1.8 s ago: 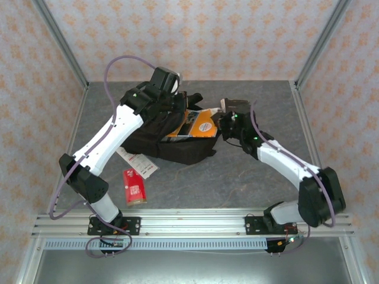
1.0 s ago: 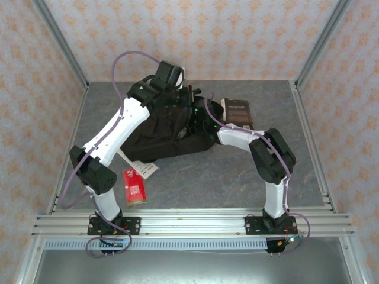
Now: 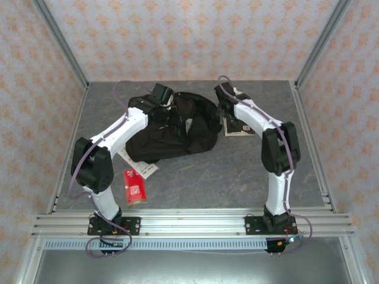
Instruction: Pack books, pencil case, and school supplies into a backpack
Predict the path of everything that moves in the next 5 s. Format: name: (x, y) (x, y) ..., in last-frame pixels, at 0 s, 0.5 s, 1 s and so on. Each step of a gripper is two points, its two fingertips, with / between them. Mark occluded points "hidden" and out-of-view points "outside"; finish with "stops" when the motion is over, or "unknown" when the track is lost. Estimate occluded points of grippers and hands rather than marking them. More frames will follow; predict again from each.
black backpack: (172, 125) (172, 125) (172, 125) (172, 125) (172, 126) (175, 130) stops
dark paperback book: (238, 117) (239, 117) (242, 119) (244, 127) (244, 148) (238, 160) (235, 165) (235, 166) (235, 167) (238, 167) (235, 166)
robot's left gripper: (180, 122)/(180, 122) (183, 118)/(183, 118) (183, 116)/(183, 116) (179, 117)/(185, 114) (187, 121)/(202, 116) (210, 140)/(227, 138) (211, 134)/(229, 137) (229, 142)/(246, 146) (240, 151)/(255, 152) (248, 151)/(248, 151) (244, 149)/(244, 149)
robot's right gripper: (233, 109)/(249, 113) (231, 114)/(244, 114) (238, 115)/(238, 115) (242, 123)/(242, 123) (244, 144)/(244, 144) (238, 157)/(238, 157) (245, 154)/(245, 154) (248, 158)/(248, 158) (249, 158)/(249, 158) (246, 154)/(249, 158) (269, 145)/(281, 159)

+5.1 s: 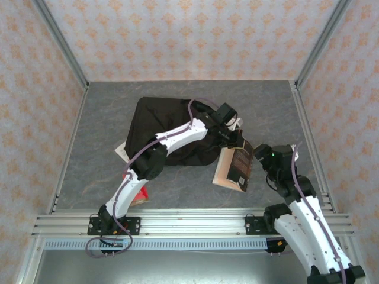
dark paperback book: (234, 166) (233, 165) (232, 163) (231, 161) (232, 158) (239, 146) (231, 124) (229, 116) (225, 116) (202, 108) (214, 111)
robot's left gripper: (244, 148)/(244, 148) (245, 143)/(246, 143) (243, 142)/(243, 142) (238, 142)/(241, 141) (223, 141)/(237, 140) (207, 127)/(226, 126) (211, 127)/(224, 119) (219, 112)/(224, 102) (219, 108)/(220, 107) (190, 106)/(190, 104) (188, 101)/(188, 99)
robot's right gripper: (271, 147)/(283, 162) (262, 146)/(265, 162) (258, 140)/(258, 153) (254, 145)/(255, 153) (258, 149)/(258, 149) (266, 133)/(266, 134) (257, 104)/(257, 104) (259, 97)/(259, 97) (255, 98)/(255, 99) (246, 103)/(245, 117) (221, 105)/(222, 118)

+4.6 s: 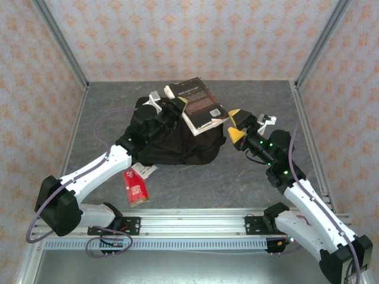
black backpack: (174, 131) (174, 131) (174, 131) (174, 131) (174, 131) (174, 131) (174, 131) (174, 131) (170, 136) (165, 135) (164, 133)
orange book: hidden hidden hidden hidden hidden hidden hidden hidden (162, 141) (157, 140) (153, 140)
dark paperback book: (197, 106) (218, 113) (240, 120) (259, 127) (266, 133) (271, 137) (268, 137) (244, 135) (207, 132) (192, 128) (184, 134)
flat white stationery pack: (136, 160) (136, 160) (136, 160) (136, 160) (136, 160) (136, 160) (136, 160) (136, 160) (131, 162) (129, 162) (128, 163)
robot's left gripper: (187, 103)/(188, 101) (188, 101)/(188, 99) (187, 109)/(190, 101) (208, 116)/(228, 118) (208, 132)/(222, 145) (206, 131)/(217, 141) (202, 127)/(214, 138) (197, 129)/(197, 129) (177, 119)/(177, 119) (171, 114)/(172, 114) (171, 111)/(171, 111)
robot's right gripper: (241, 106)/(240, 121) (220, 102)/(220, 114) (225, 108)/(225, 110) (277, 131)/(279, 132) (289, 138)/(290, 139) (285, 140)/(286, 141) (281, 139)/(283, 140) (261, 135)/(263, 136) (221, 127)/(222, 128) (210, 121)/(211, 122) (197, 127)/(198, 128)

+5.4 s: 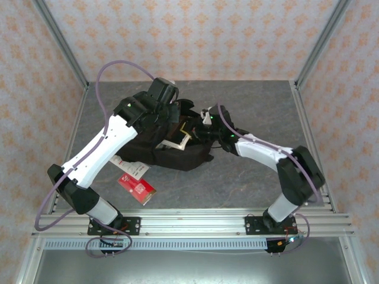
black backpack: (164, 133) (165, 128) (169, 128) (177, 131) (180, 131) (180, 135) stops
robot's left gripper: (174, 111)/(174, 111) (180, 105)/(180, 105) (201, 110)/(201, 111) (198, 106)/(198, 106) (191, 103)/(205, 107) (130, 114)/(155, 109) (105, 145)/(124, 131) (106, 165)/(123, 151) (112, 163)/(127, 149) (116, 159)/(124, 151) (109, 155)/(118, 148)
robot's right gripper: (188, 122)/(188, 123) (171, 105)/(177, 112) (197, 99)/(200, 108) (214, 96)/(217, 109) (252, 101)/(262, 117) (264, 105)/(280, 120) (254, 108)/(271, 120) (245, 113)/(263, 123) (239, 115)/(257, 124) stops

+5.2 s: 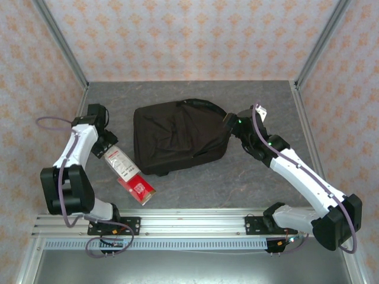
black backpack: (179, 135) (179, 135) (179, 135) (179, 135) (179, 135) (181, 135) (184, 134) (184, 136) (174, 144) (176, 133) (195, 108)
flat white stationery pack: (121, 163) (120, 157) (126, 166) (126, 166) (126, 166) (129, 165) (137, 162) (141, 159) (131, 155) (128, 149) (128, 149)
red stationery pack: (137, 188) (137, 188) (137, 188) (137, 188) (137, 188) (136, 186) (134, 184) (128, 180) (112, 169) (108, 163) (107, 163)
robot's left gripper: (103, 153)/(112, 145) (101, 149)/(110, 139) (116, 143)/(126, 131) (105, 167)/(118, 154) (115, 173)/(127, 160) (127, 164)/(134, 151) (141, 153)/(145, 144) (144, 152)/(146, 147) (122, 154)/(134, 145) (109, 157)/(124, 148) (111, 152)/(126, 142)
robot's right gripper: (241, 114)/(259, 124) (223, 114)/(239, 122) (189, 129)/(204, 134) (191, 132)/(208, 134) (190, 134)/(206, 135) (189, 134)/(206, 135) (191, 133)/(207, 135) (192, 134)/(207, 137) (161, 163)/(176, 157) (168, 143)/(183, 140) (198, 122)/(216, 121)

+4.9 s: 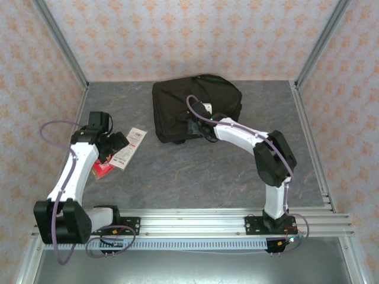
black backpack: (195, 108) (195, 108) (195, 108) (195, 108) (195, 108) (195, 108) (195, 108) (195, 108) (194, 109) (189, 111) (178, 115)
flat white stationery pack: (128, 149) (129, 148) (136, 150) (146, 153) (145, 153) (145, 152) (148, 148) (187, 129) (245, 111) (259, 112) (265, 111)
red stationery pack: (107, 163) (108, 163) (117, 167) (129, 173) (129, 173) (129, 174) (131, 174) stops
robot's left gripper: (110, 154)/(124, 144) (114, 146)/(126, 137) (127, 153)/(137, 142) (137, 160)/(145, 149) (137, 160)/(144, 150) (137, 160)/(144, 151) (128, 154)/(140, 142) (131, 131)/(149, 122) (178, 119)/(193, 118) (152, 128)/(169, 124) (191, 111)/(210, 118)
robot's right gripper: (200, 121)/(217, 121) (197, 113)/(219, 113) (187, 133)/(206, 134) (164, 153)/(173, 156) (154, 155)/(159, 158) (147, 151)/(150, 153) (153, 152)/(153, 152) (190, 134)/(190, 134) (251, 124)/(251, 124) (261, 128)/(261, 128) (267, 127)/(267, 127)

